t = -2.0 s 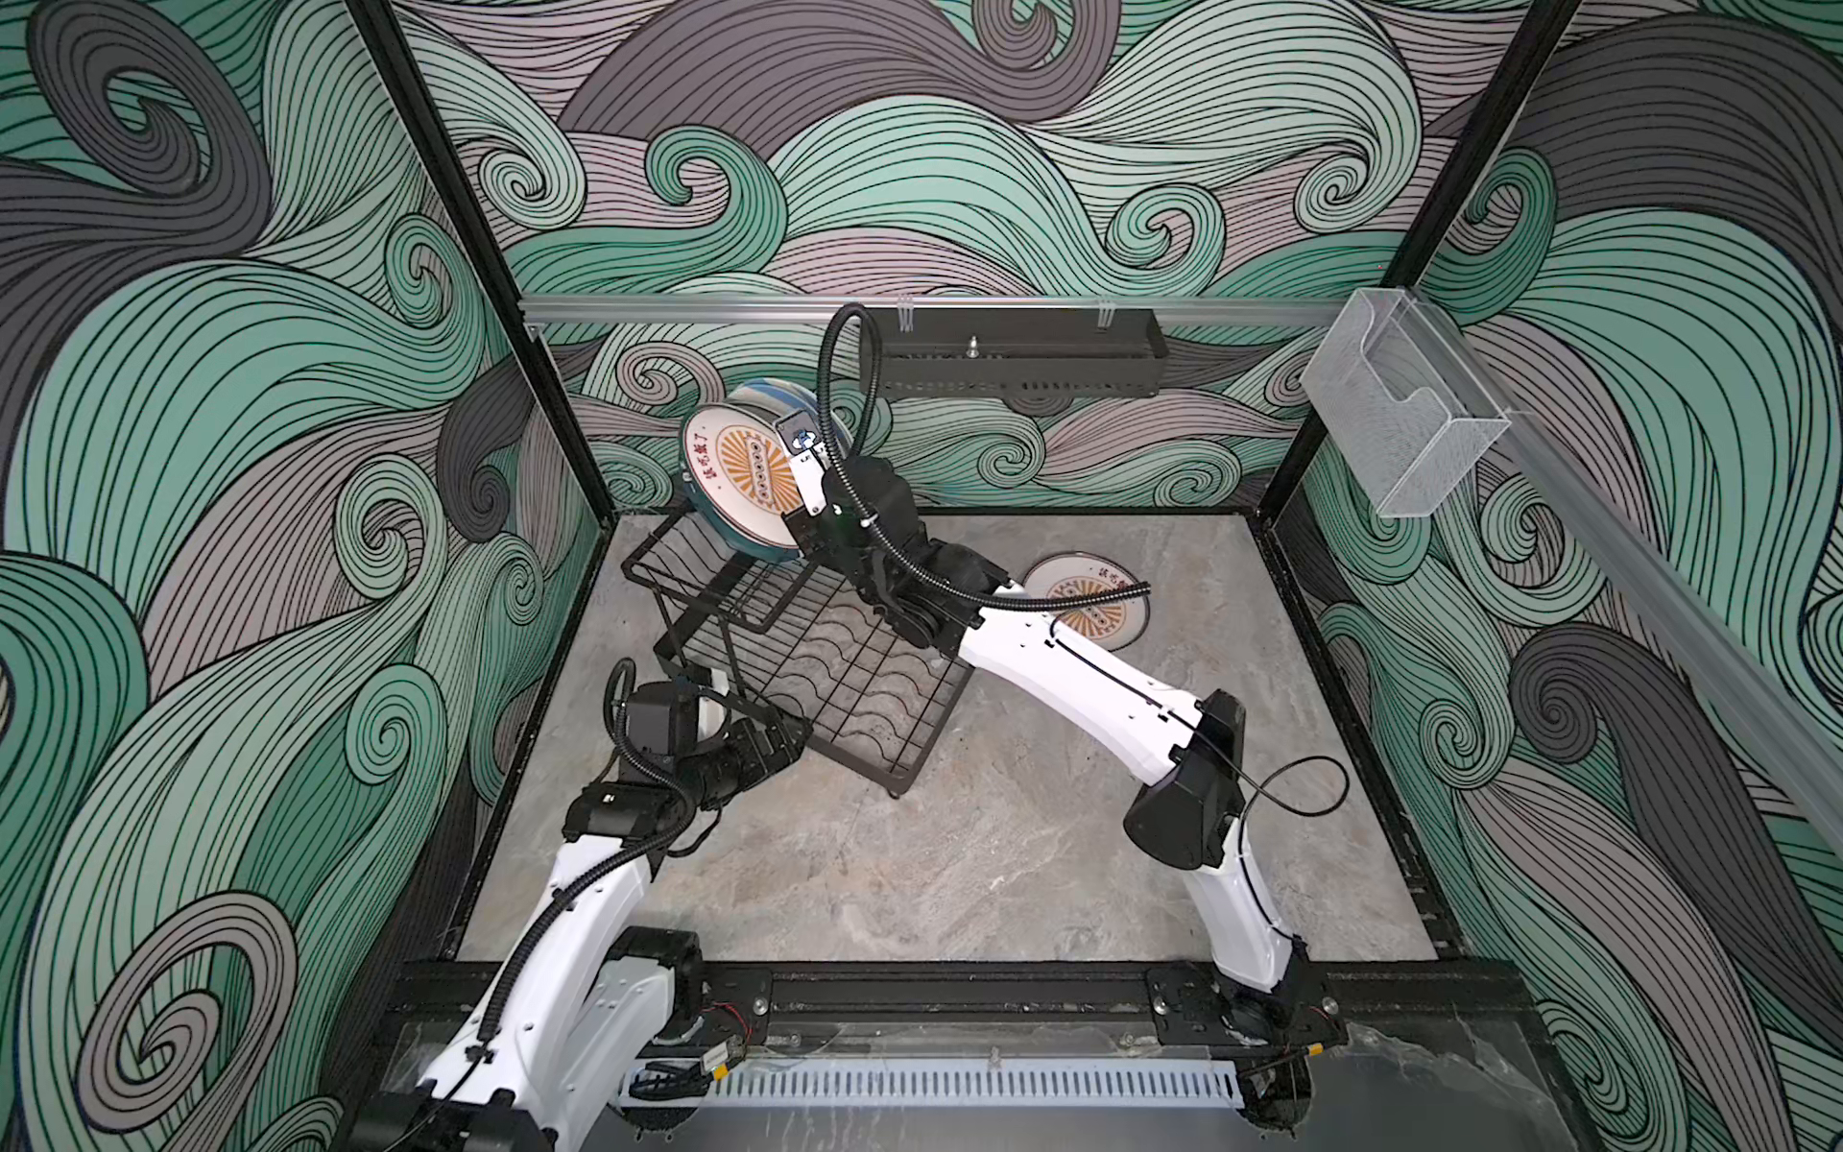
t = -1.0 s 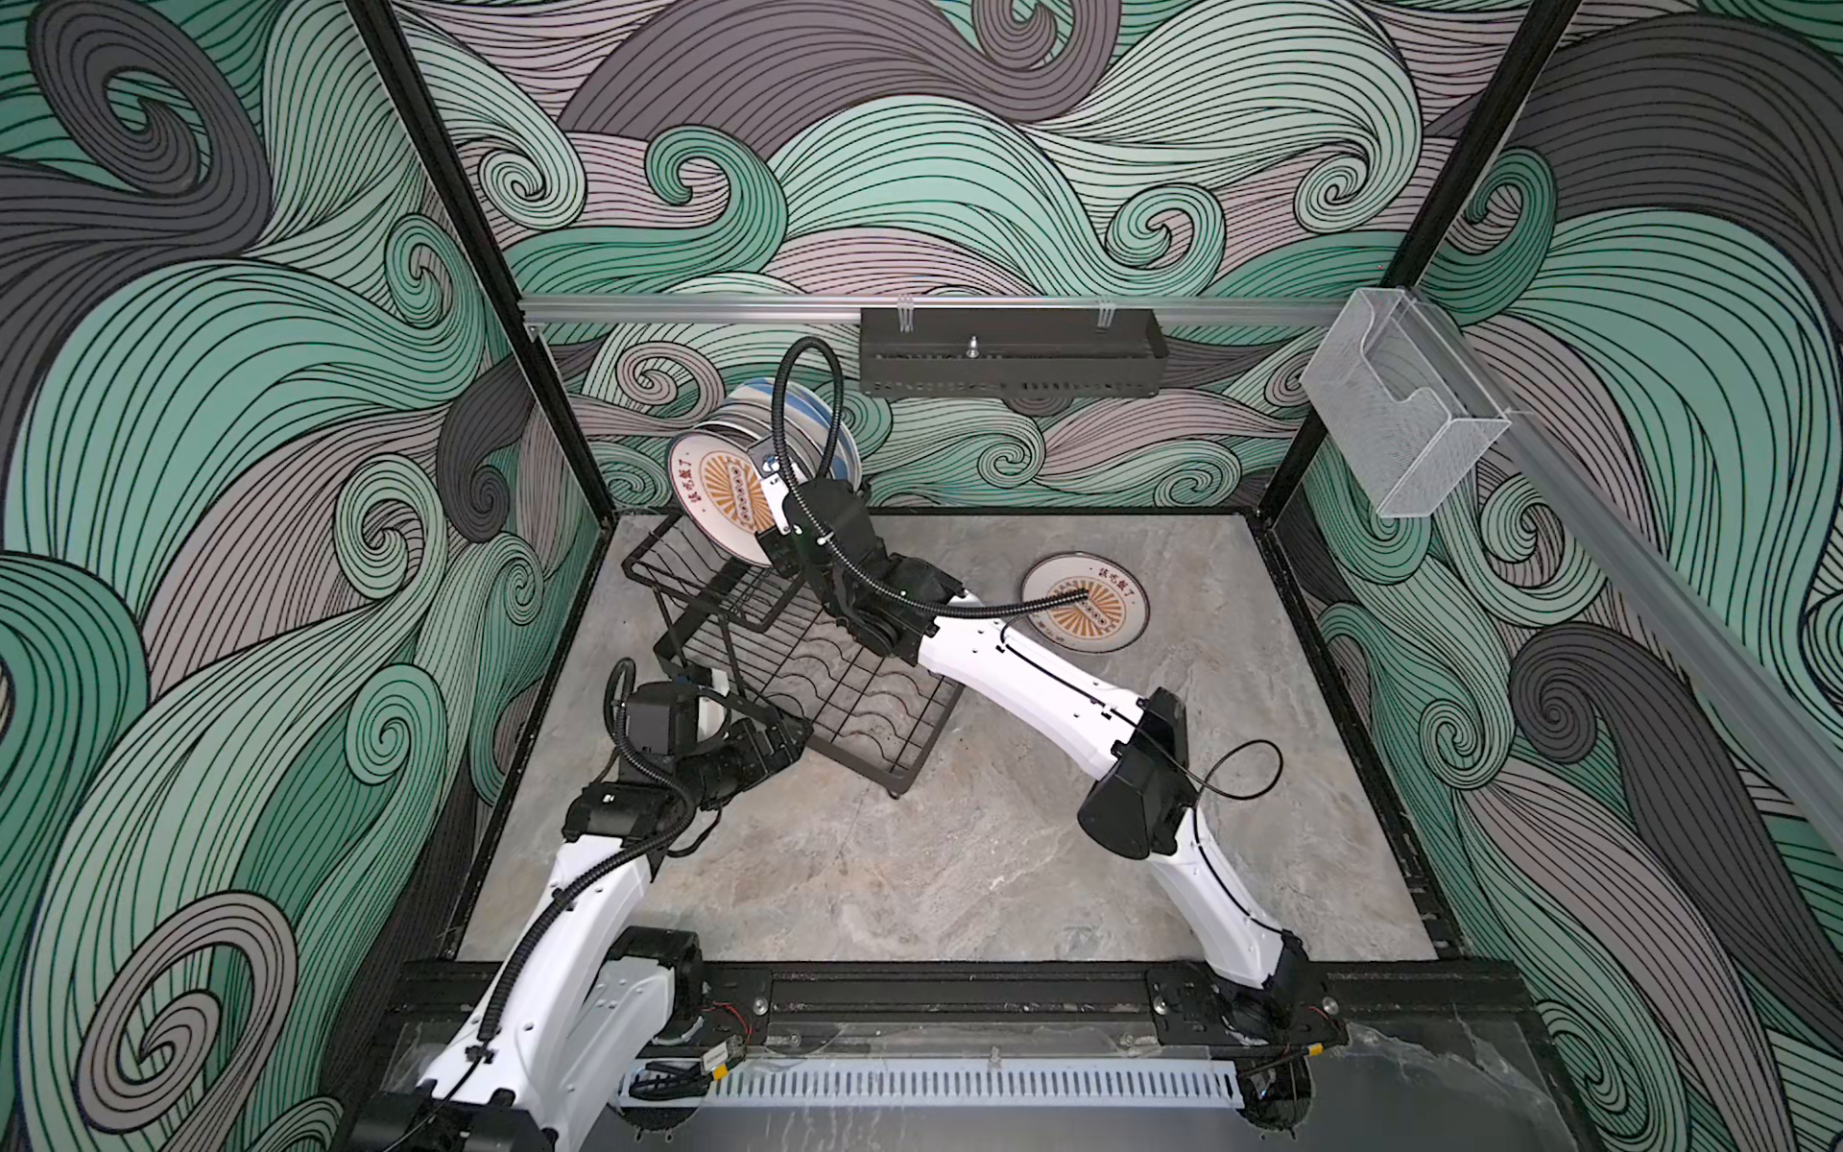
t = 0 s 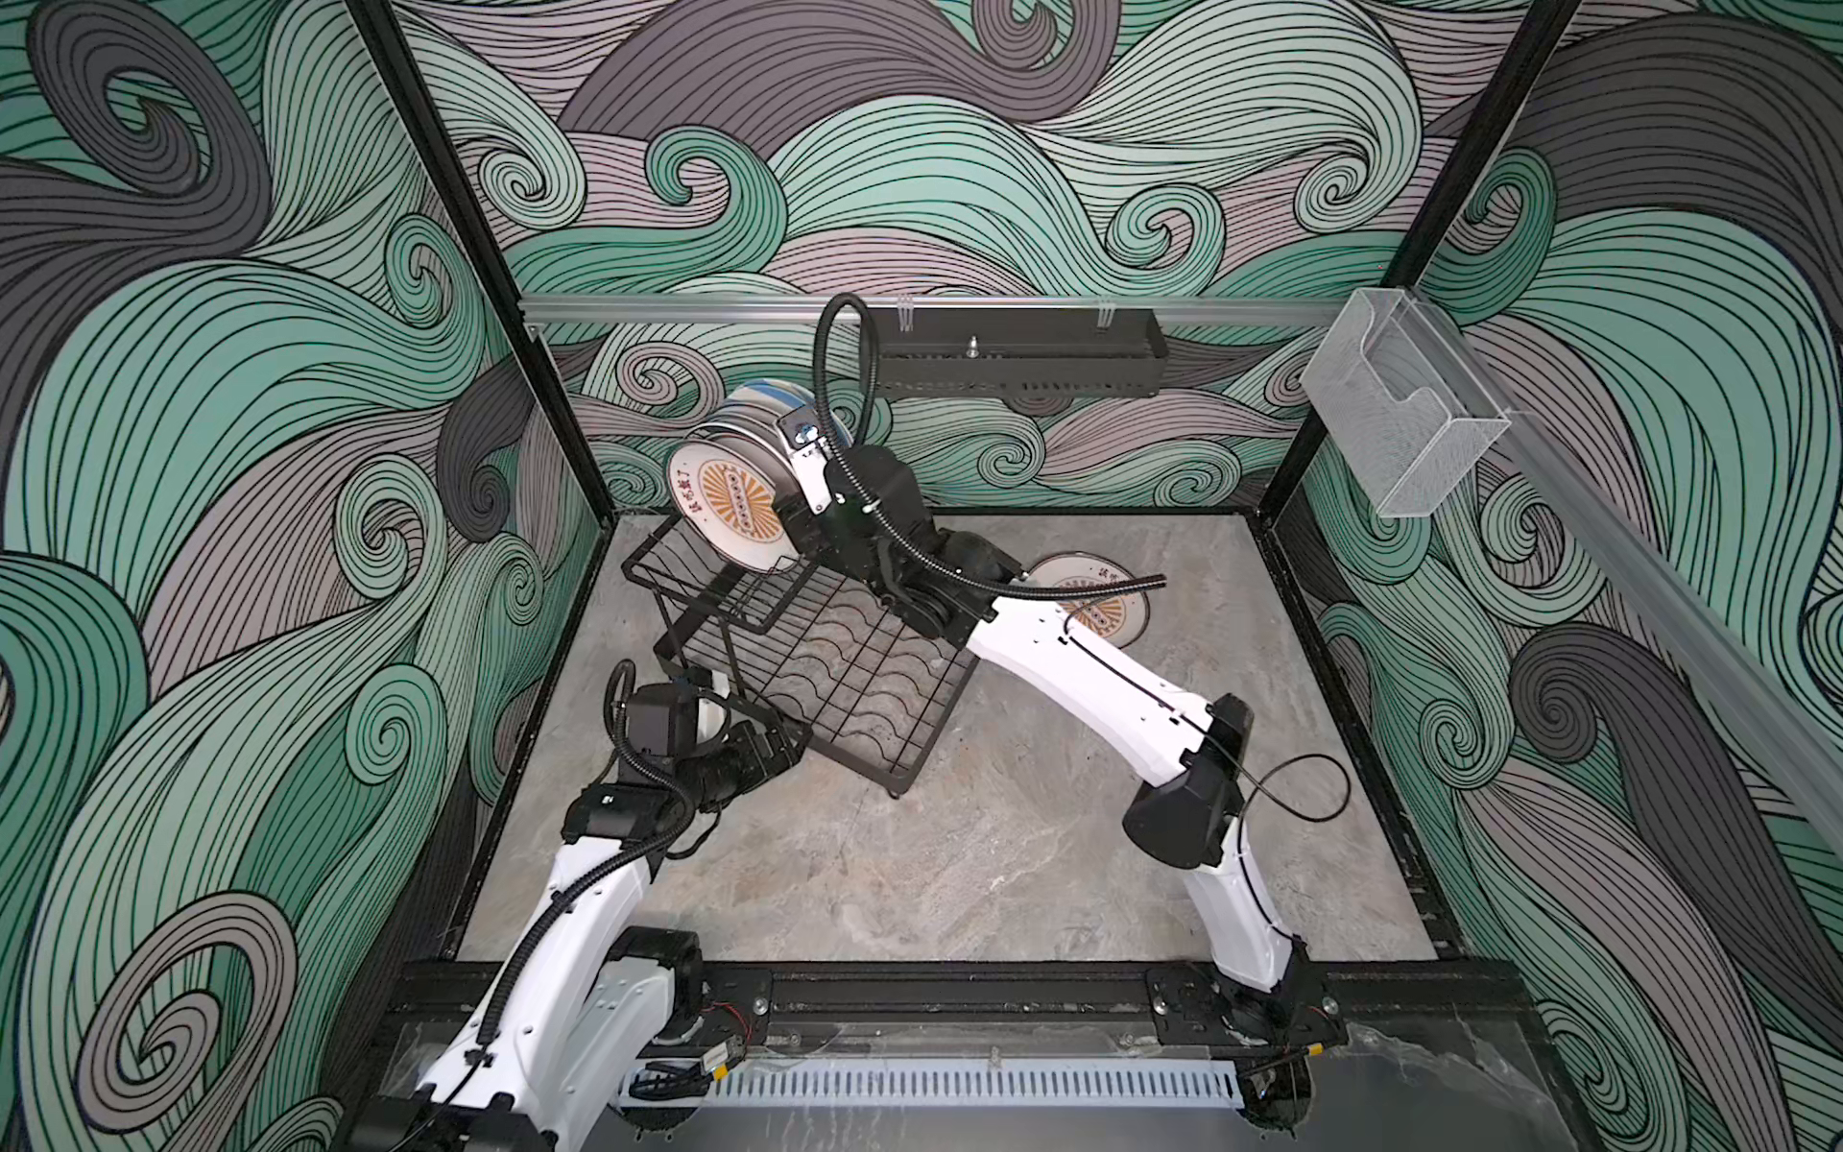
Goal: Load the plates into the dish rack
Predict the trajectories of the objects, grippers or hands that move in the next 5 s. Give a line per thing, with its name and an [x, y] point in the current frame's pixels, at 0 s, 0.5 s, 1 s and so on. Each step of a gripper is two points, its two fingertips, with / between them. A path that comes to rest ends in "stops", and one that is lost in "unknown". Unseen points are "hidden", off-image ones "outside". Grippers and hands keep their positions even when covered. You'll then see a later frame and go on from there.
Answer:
white plate with orange sunburst: [1086, 602] [1086, 602] [1086, 602] [1086, 602] [1086, 602] [1086, 610] [1084, 640] [1079, 683] [1071, 718] [1063, 752] [1063, 752]
left gripper: [801, 717]/[809, 740] [812, 717]/[818, 743] [829, 720]/[835, 749] [852, 729]/[855, 757] stops
right gripper: [775, 516]/[792, 501] [939, 553]/[927, 513] [1048, 631]/[1048, 599] [1028, 634]/[1031, 608] [1022, 639]/[1028, 613] [1028, 641]/[1036, 617] [1029, 667]/[1041, 642] [1043, 705]/[1052, 680] [1072, 735]/[1070, 713] [1100, 766]/[1088, 746] [1118, 785]/[1109, 770]

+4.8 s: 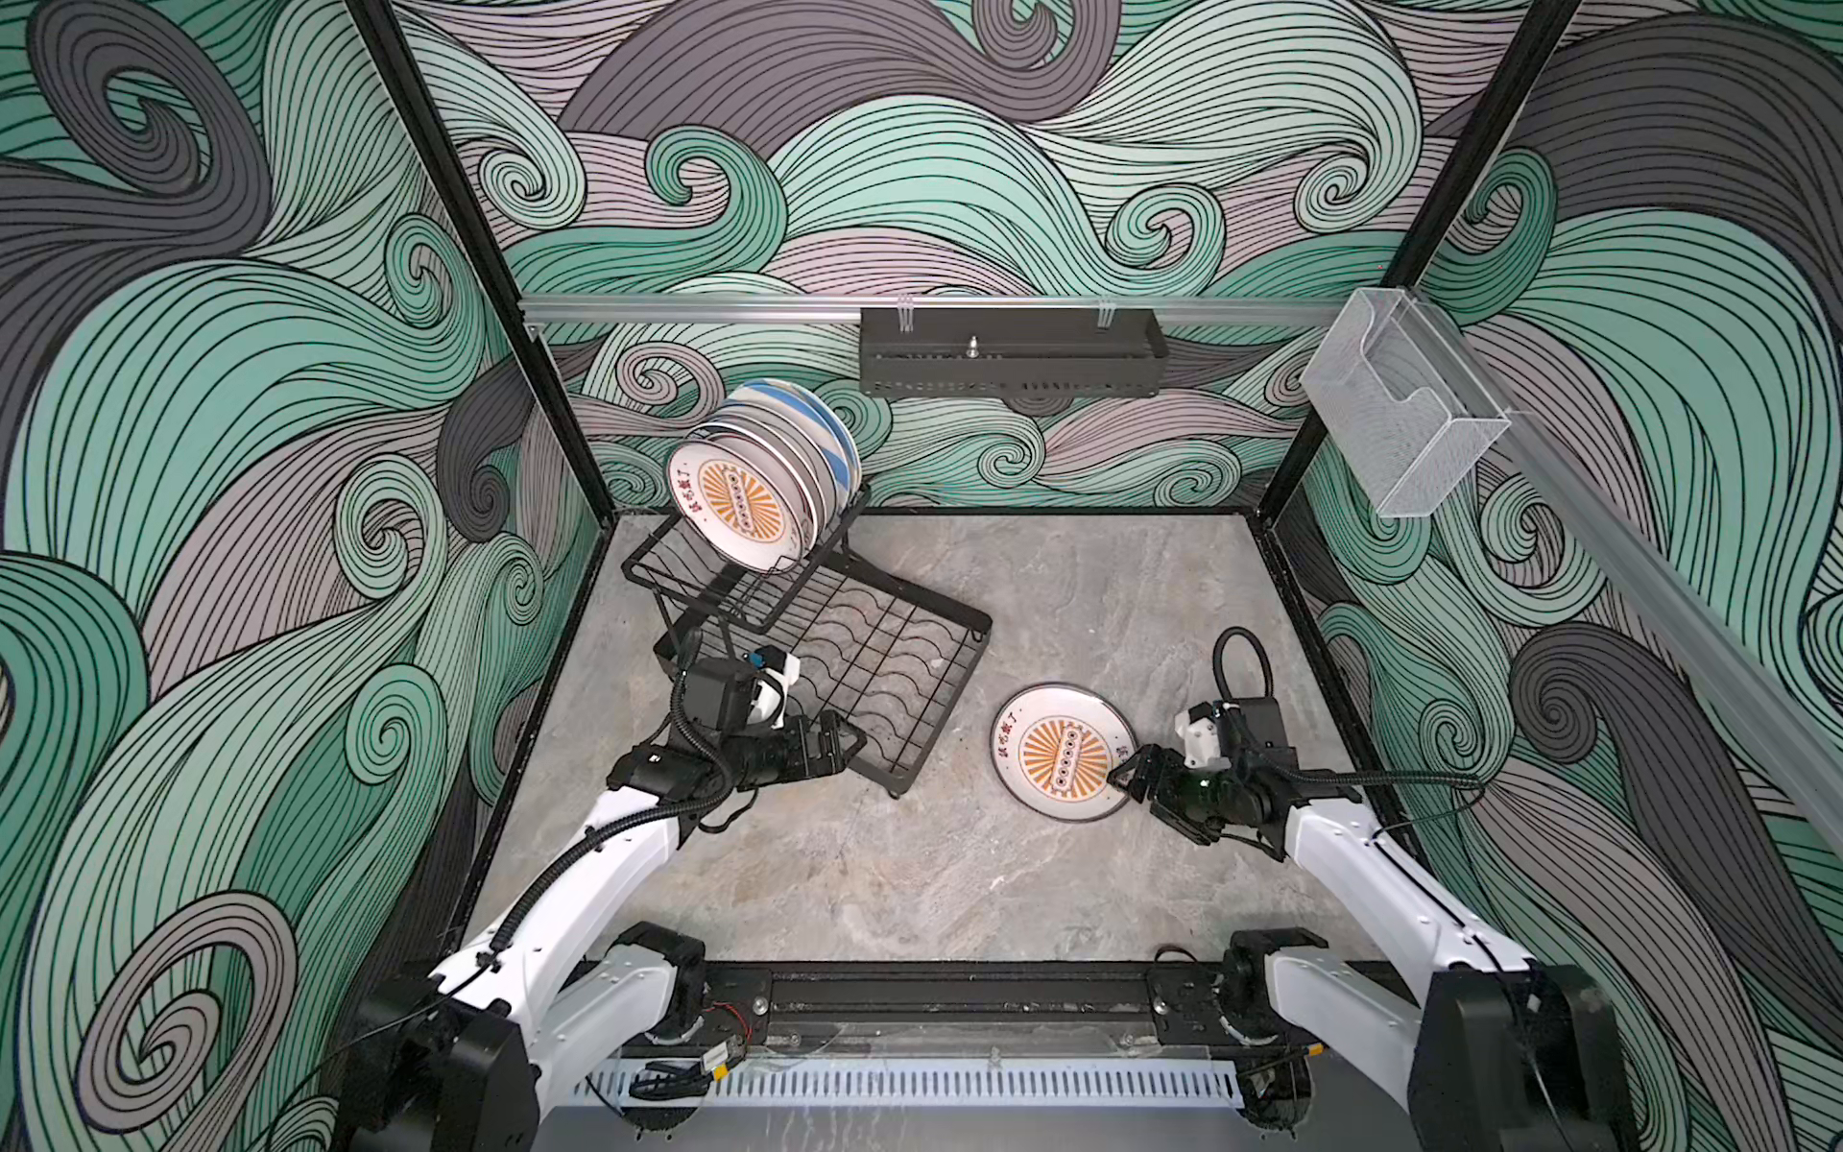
white plate with orange sunburst: [1063, 752] [1063, 752] [1063, 752] [1059, 750] [1065, 731] [1057, 680] [963, 575] [809, 508] [743, 485] [720, 487] [715, 496]
left gripper: [855, 729]/[858, 757] [855, 729]/[858, 757] [855, 729]/[858, 757] [853, 729]/[856, 757] [843, 726]/[847, 755] [827, 721]/[833, 749] [804, 717]/[813, 743] [786, 726]/[794, 752] stops
right gripper: [1117, 786]/[1109, 772] [1119, 782]/[1109, 765] [1118, 780]/[1107, 765] [1117, 782]/[1108, 770] [1126, 763]/[1118, 751] [1121, 705]/[1115, 694] [1036, 586]/[1031, 575] [886, 515]/[881, 502] [808, 509]/[812, 497] [768, 531]/[777, 519] [759, 542]/[768, 531]

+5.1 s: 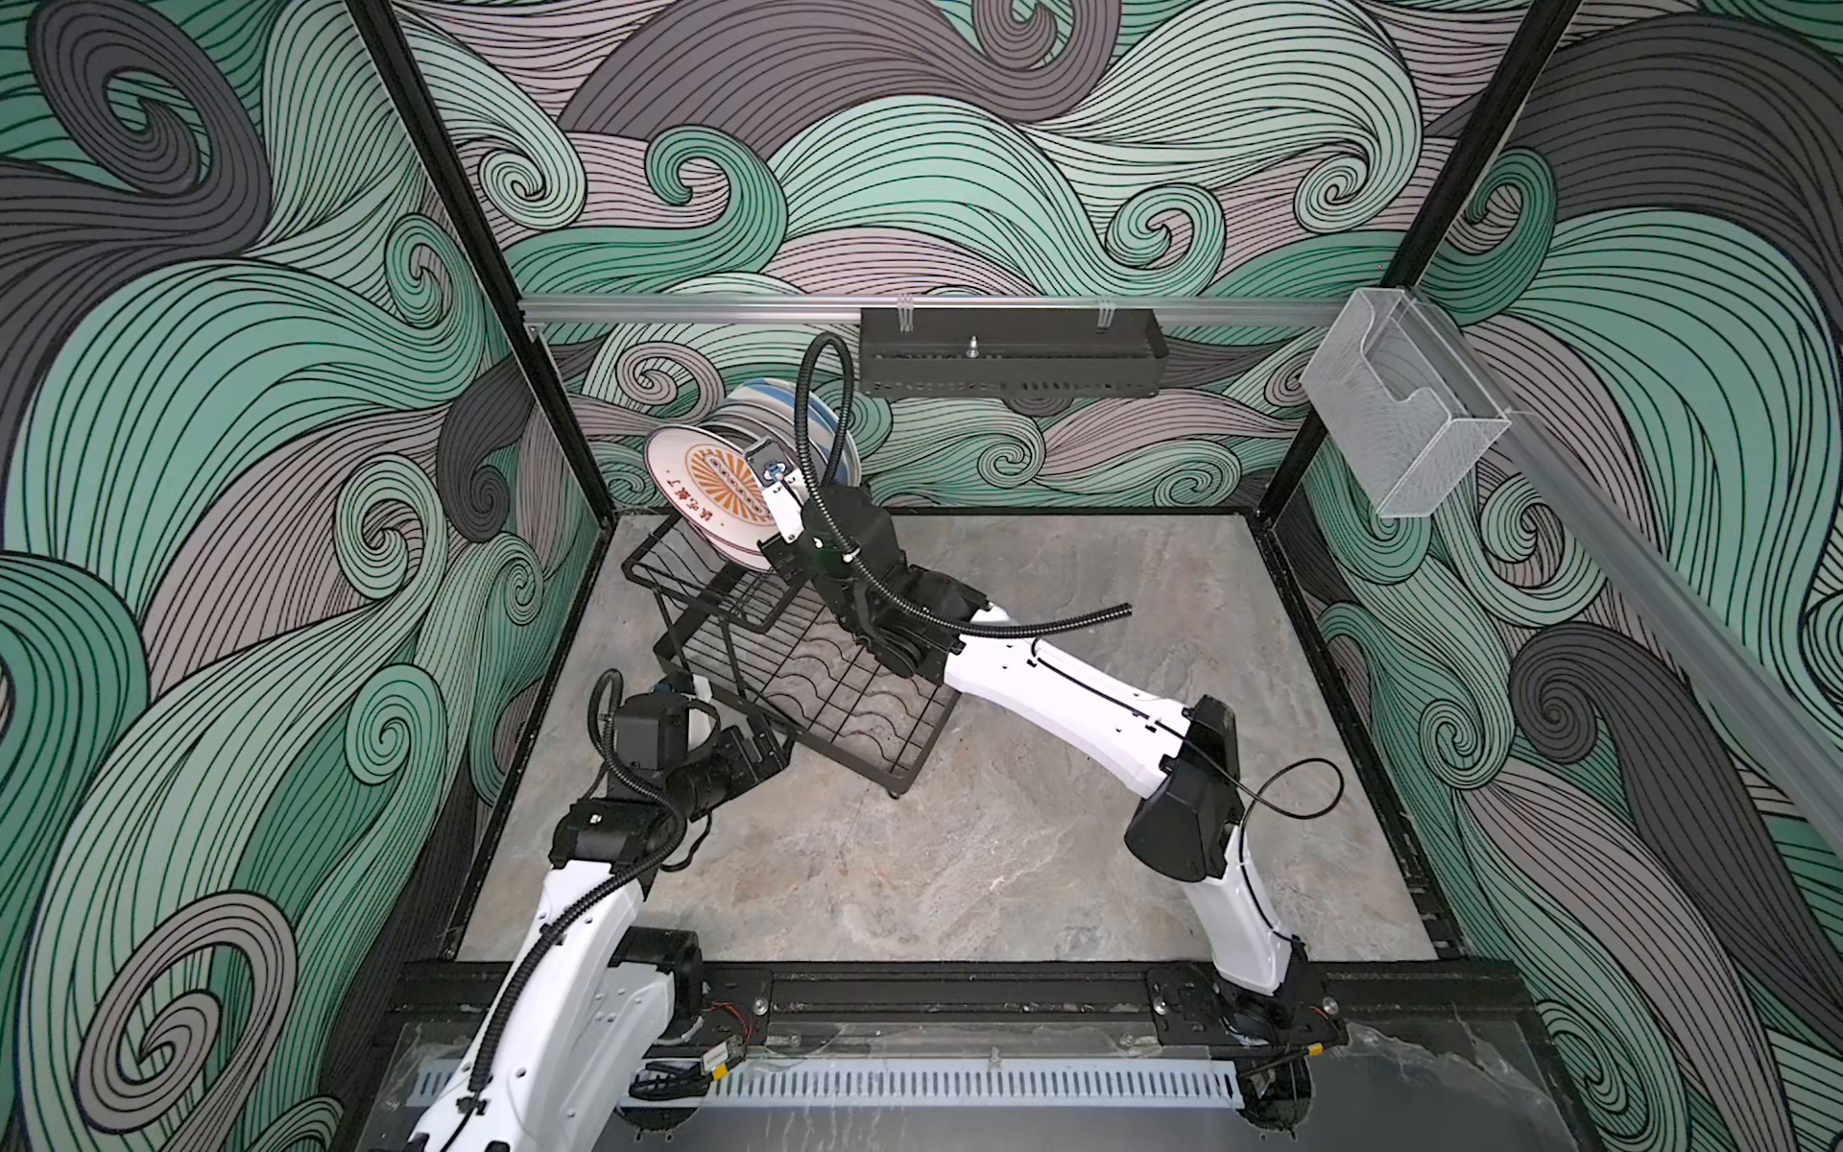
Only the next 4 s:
left gripper: [783, 729]/[792, 755] [783, 729]/[792, 755] [772, 724]/[783, 752] [732, 708]/[752, 742] [691, 691]/[720, 732] [665, 651]/[694, 674] [660, 659]/[684, 692] [679, 660]/[698, 694] [720, 660]/[732, 694]
right gripper: [757, 544]/[766, 533] [749, 558]/[759, 546] [766, 578]/[777, 558] [852, 594]/[851, 557] [939, 611]/[924, 556] [1120, 671]/[1120, 628] [1153, 704]/[1161, 661] stops

